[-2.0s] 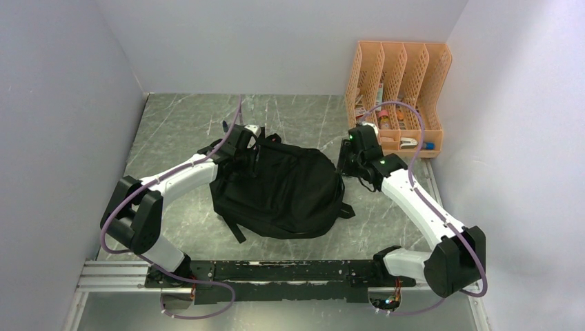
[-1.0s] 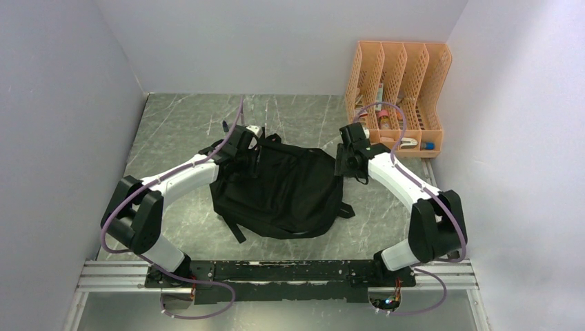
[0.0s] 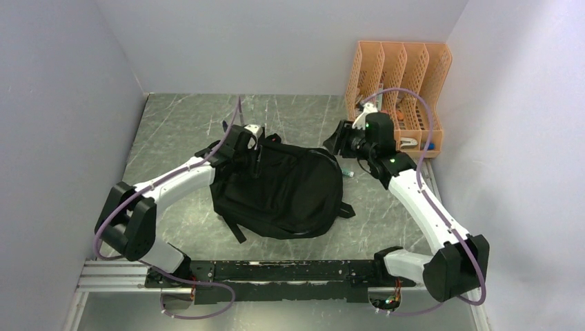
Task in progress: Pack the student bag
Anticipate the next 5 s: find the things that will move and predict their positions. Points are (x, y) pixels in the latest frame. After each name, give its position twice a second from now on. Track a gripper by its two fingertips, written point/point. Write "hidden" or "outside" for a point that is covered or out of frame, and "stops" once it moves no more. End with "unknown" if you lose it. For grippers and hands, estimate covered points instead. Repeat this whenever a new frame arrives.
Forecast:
robot's left gripper: (251, 170)/(260, 172) (261, 196)/(271, 198) (259, 221)/(266, 222) (259, 222)/(267, 223) (256, 214)/(266, 215) (266, 187)/(279, 189) (273, 189)/(282, 190) (279, 188)/(282, 188) (271, 198)/(272, 198) stops
robot's right gripper: (323, 144)/(334, 145) (292, 213)/(297, 212) (310, 236)/(313, 237) (303, 224)/(312, 223) (307, 184)/(320, 185) (318, 151)/(329, 154) (309, 143)/(318, 144) (302, 144)/(314, 142) (300, 148)/(306, 146) (302, 160)/(310, 160) (299, 161)/(307, 164)

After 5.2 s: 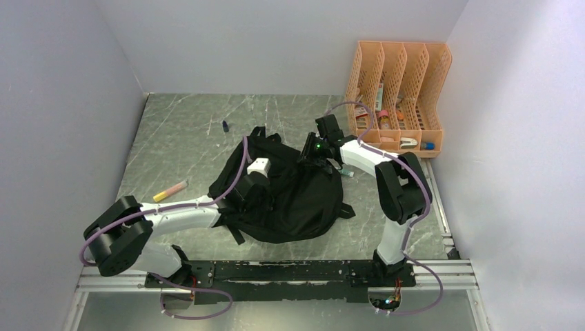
robot's right gripper: (298, 161)/(304, 163) (304, 160)/(305, 160) (316, 156)/(316, 156) (305, 153)/(310, 154) (301, 163)/(309, 164) (301, 168)/(303, 168) (308, 158)/(308, 158) (320, 158)/(320, 158) (305, 159)/(310, 159) (305, 163)/(305, 163) (311, 156)/(311, 156)

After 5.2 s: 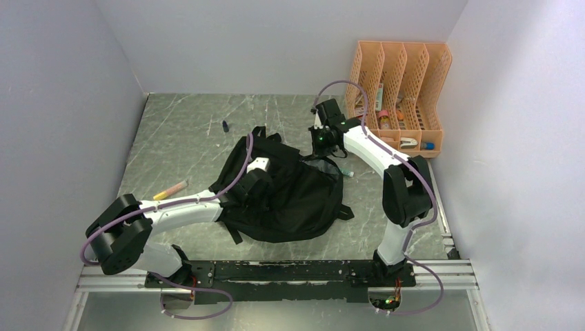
black backpack: (279, 189) (279, 189) (279, 189) (279, 189) (279, 189) (277, 189) (269, 187) (260, 186) (255, 185) (251, 185) (250, 185)
robot's left gripper: (262, 201)/(264, 201) (262, 201)/(264, 201) (262, 201)/(264, 201) (262, 201)/(264, 201) (262, 201)/(264, 201) (258, 201)/(263, 201) (253, 198)/(253, 198) (239, 189)/(239, 189) (233, 181)/(235, 181) (231, 172)/(243, 174) (264, 177)/(273, 179)
robot's right gripper: (314, 156)/(314, 156) (298, 152)/(304, 153) (297, 158)/(303, 159) (299, 168)/(299, 168) (308, 159)/(308, 159) (304, 159)/(310, 159) (307, 152)/(317, 150) (307, 165)/(316, 163) (293, 204)/(300, 201) (294, 185)/(305, 181) (298, 165)/(303, 164)

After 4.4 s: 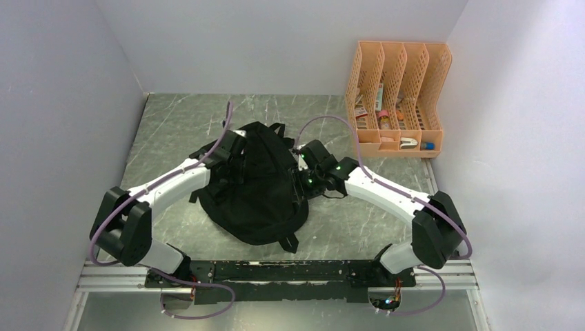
robot's left gripper: (230, 177)/(239, 178) (249, 167)/(260, 169) (277, 190)/(286, 193) (277, 199)/(286, 201) (276, 199)/(285, 201) (273, 196)/(283, 199) stops
robot's right gripper: (293, 199)/(303, 196) (299, 165)/(306, 164) (295, 166)/(299, 166) (296, 169)/(300, 169) (294, 178)/(301, 177) (293, 174)/(299, 173) (291, 176)/(296, 175) (291, 179)/(297, 177) (293, 180)/(295, 179) (293, 172)/(293, 172) (291, 173)/(296, 172)

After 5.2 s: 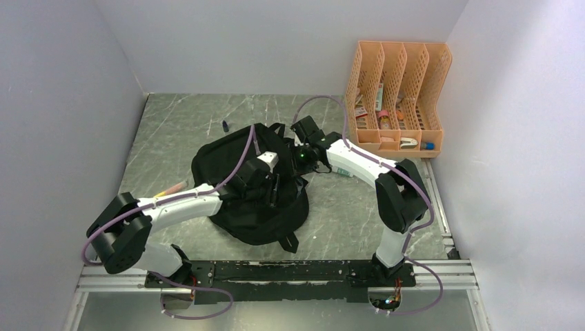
robot's left gripper: (269, 196)/(279, 199) (271, 194)/(281, 197) (275, 186)/(285, 189) (287, 191)/(294, 195) (280, 211)/(286, 213) stops
robot's right gripper: (292, 175)/(298, 174) (302, 183)/(304, 183) (295, 212)/(295, 212) (292, 219)/(293, 219) (300, 196)/(301, 196) (297, 177)/(300, 177) (293, 175)/(301, 175) (290, 178)/(297, 178) (291, 167)/(298, 167) (290, 177)/(298, 177) (289, 180)/(297, 180)

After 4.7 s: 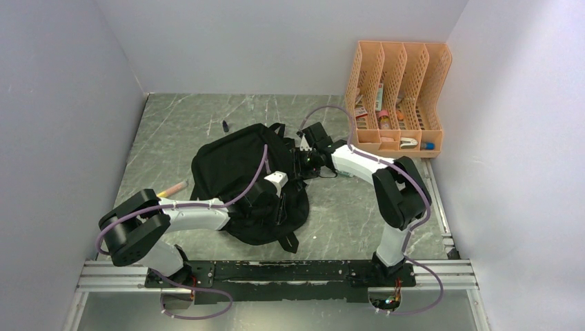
robot's right gripper: (290, 179)/(298, 179) (289, 181)/(297, 181) (291, 182)/(292, 182) (292, 178)/(293, 178) (294, 177)/(295, 177) (297, 177)/(299, 177) (304, 175)/(304, 175) (300, 176)/(303, 175) stops

